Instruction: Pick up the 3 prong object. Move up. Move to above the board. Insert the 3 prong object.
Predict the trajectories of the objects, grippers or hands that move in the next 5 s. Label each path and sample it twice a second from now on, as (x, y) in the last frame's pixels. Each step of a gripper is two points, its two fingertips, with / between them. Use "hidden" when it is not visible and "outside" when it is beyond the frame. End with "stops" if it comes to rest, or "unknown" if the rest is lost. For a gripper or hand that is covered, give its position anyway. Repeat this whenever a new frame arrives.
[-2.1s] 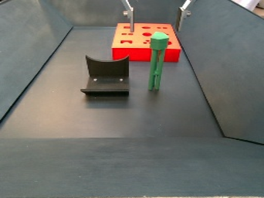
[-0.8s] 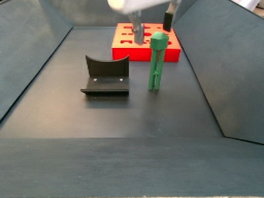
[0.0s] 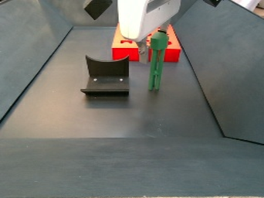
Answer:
green three-prong object: (157, 59) (157, 59) (155, 58) (156, 57) (158, 43) (139, 19) (136, 2) hidden hidden hidden hidden
gripper: (145, 61)/(160, 46) (150, 57)/(156, 50) (148, 56)/(154, 49) (150, 56)/(156, 49) (151, 39)/(158, 33) (133, 8)/(142, 5) outside outside outside outside outside

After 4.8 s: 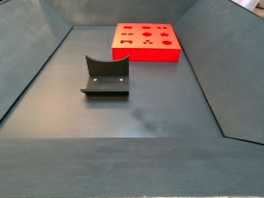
green three-prong object: hidden hidden hidden hidden hidden (142, 6) (143, 9) (143, 13) (144, 15) (145, 16) (146, 17)
gripper: outside outside outside outside outside outside outside (142, 0)/(148, 3) outside/(147, 2) (144, 2)/(149, 4) (145, 4)/(149, 6)

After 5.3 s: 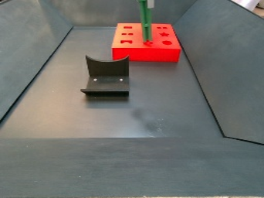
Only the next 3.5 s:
green three-prong object: (146, 18) (146, 17) (146, 18) (146, 19) (147, 20) (147, 23) (146, 27) (147, 31)
gripper: (145, 4)/(149, 6) (145, 3)/(149, 6) (145, 4)/(148, 7) (146, 5)/(149, 8) (146, 6)/(150, 9) (147, 8)/(150, 11) (147, 14)/(150, 17) (149, 18)/(152, 22)

